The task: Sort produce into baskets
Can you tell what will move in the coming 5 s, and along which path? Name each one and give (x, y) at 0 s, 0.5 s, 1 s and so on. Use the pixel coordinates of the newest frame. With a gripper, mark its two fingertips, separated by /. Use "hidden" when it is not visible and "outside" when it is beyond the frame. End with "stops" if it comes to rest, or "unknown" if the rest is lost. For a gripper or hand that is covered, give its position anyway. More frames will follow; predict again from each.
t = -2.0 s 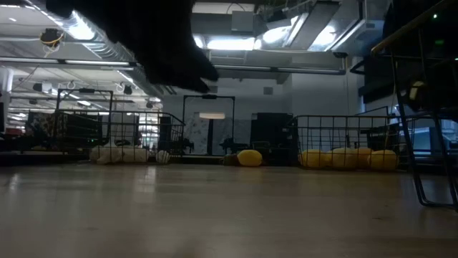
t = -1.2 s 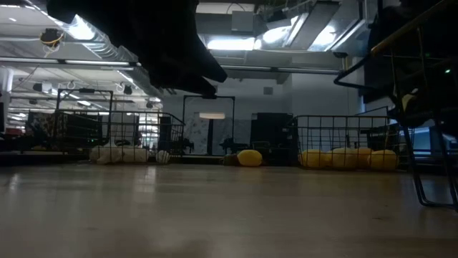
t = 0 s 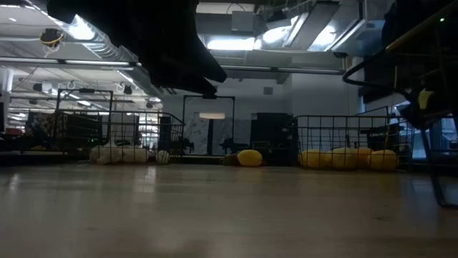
yellow lemon: hidden hidden hidden (357, 80) (349, 97) (341, 114) (344, 132) (346, 141) (341, 147) (336, 149) (335, 150)
robot's left gripper: (215, 92)/(224, 79) (216, 91)/(224, 79) (216, 91)/(224, 79) (216, 92)/(225, 79) (216, 92)/(226, 80) (216, 93)/(226, 81) (216, 93)/(226, 81) (216, 94)/(227, 82) (216, 95)/(226, 83) (217, 95)/(229, 82) (199, 43)/(200, 20)
robot's right gripper: outside outside (419, 136)/(420, 136) (351, 83)/(356, 86) (333, 89)/(340, 90) (332, 114)/(341, 115) (336, 137)/(346, 138) (338, 139)/(350, 139) (337, 125)/(352, 126) (306, 61)/(316, 70) (293, 41)/(295, 56)

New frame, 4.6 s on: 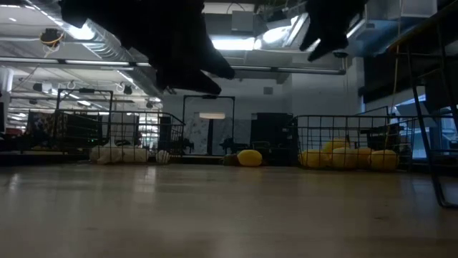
yellow lemon: hidden hidden hidden hidden hidden hidden hidden hidden hidden (45, 1) (97, 3)
robot's left gripper: (220, 92)/(232, 77) (184, 28)/outside outside outside outside outside outside outside outside outside (115, 23)/(107, 1)
robot's right gripper: (302, 52)/(310, 63) (291, 42)/(293, 57) (290, 58)/(293, 73) (288, 56)/(291, 71) (291, 62)/(294, 74) (293, 64)/(295, 76) (293, 64)/(295, 76) (292, 65)/(295, 76) (292, 65)/(295, 76) (287, 61)/(291, 73) (262, 66)/(265, 81)

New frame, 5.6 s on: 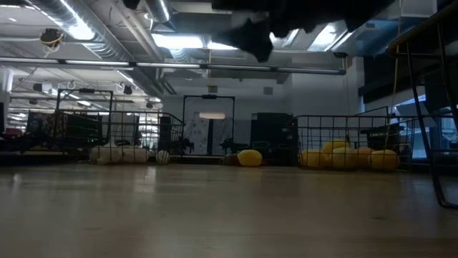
yellow lemon: hidden hidden hidden hidden (250, 12) (294, 46) (331, 86) (349, 112) (355, 128) (360, 138) (365, 148)
robot's left gripper: outside outside outside outside (189, 20)/outside (192, 28)/(198, 4) (192, 31)/(199, 8) (192, 32)/(199, 8) (188, 38)/(195, 16) stops
robot's right gripper: (217, 11)/(215, 44) outside/(196, 5) outside outside/(199, 0) (238, 5)/(241, 19) (282, 52)/(288, 57) (325, 97)/(333, 96) (344, 123)/(354, 123) (351, 138)/(361, 137) (348, 140)/(363, 137) (330, 113)/(345, 111)

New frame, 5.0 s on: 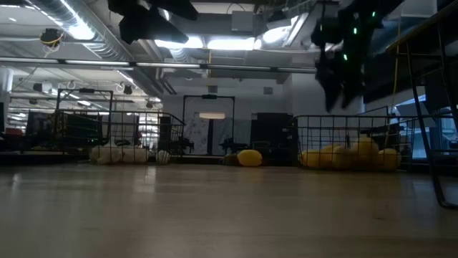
yellow lemon: (250, 158) (250, 158) (250, 158) (250, 158) (250, 158) (250, 158) (250, 158) (242, 158) (239, 157) (235, 157) (230, 157)
black wire basket with wooden handle: (439, 113) (439, 113) (439, 113) (439, 113) (439, 113) (440, 113) (449, 112) stops
robot's left gripper: (189, 40)/(197, 18) (192, 46)/(202, 29) (193, 45)/(203, 28) (200, 59)/(210, 45) (203, 61)/(213, 49) (203, 60)/(212, 48) (202, 61)/(212, 49) (202, 62)/(211, 50) stops
robot's right gripper: (330, 113)/(345, 111) (269, 65)/(279, 75) (242, 86)/(250, 90) (230, 108)/(240, 106) (237, 117)/(249, 117) (238, 140)/(250, 138) (246, 150)/(259, 147) (245, 161)/(258, 158) (239, 159)/(251, 156) (236, 158)/(244, 155) (238, 160)/(248, 159)

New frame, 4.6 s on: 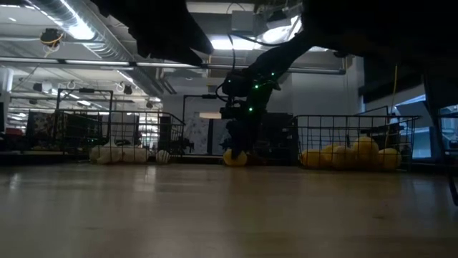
yellow lemon: (235, 157) (229, 157) (230, 158) (230, 157) (229, 156) (229, 150) (237, 103) (276, 67) (325, 90) (332, 107) (340, 123)
robot's right gripper: (234, 157)/(243, 154) (237, 161)/(247, 159) (230, 149)/(241, 146) (223, 157)/(238, 156) (223, 160)/(234, 158) (226, 153)/(233, 152) (235, 107)/(239, 107) (273, 68)/(276, 68) (321, 92)/(326, 90) (331, 122)/(338, 122) (342, 137)/(351, 136)

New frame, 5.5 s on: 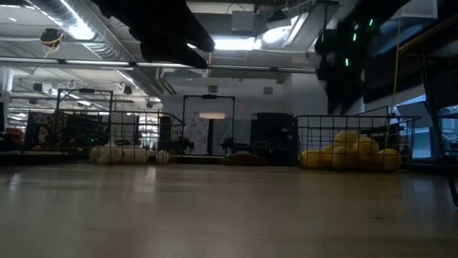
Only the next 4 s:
robot's left gripper: (206, 65)/(213, 49) (199, 36)/(191, 15) (41, 28)/outside outside outside outside outside outside outside
robot's right gripper: (331, 118)/(343, 119) (295, 51)/(301, 62) (291, 62)/(293, 72) (286, 57)/(289, 68) stops

